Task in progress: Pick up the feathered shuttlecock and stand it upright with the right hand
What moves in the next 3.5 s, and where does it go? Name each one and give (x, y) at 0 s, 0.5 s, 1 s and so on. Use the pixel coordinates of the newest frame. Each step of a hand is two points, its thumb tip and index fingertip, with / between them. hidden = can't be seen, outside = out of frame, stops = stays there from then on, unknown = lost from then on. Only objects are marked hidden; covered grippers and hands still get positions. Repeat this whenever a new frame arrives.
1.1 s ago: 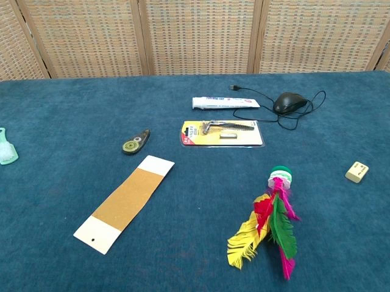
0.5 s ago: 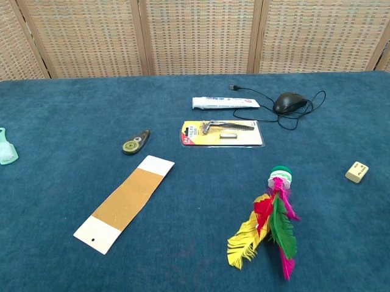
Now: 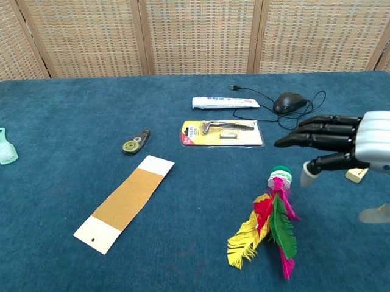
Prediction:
feathered shuttlecock: (271, 221) (271, 221) (271, 221) (271, 222) (272, 223) (267, 213) (255, 176) (269, 148)
right robot hand: (361, 217)/(305, 184) (330, 239)/(287, 217) (309, 244)/(275, 226) (294, 239)/(277, 231) (287, 234)/(281, 233) (274, 216)/(270, 213) (254, 155)/(247, 142) (276, 137)/(271, 125)

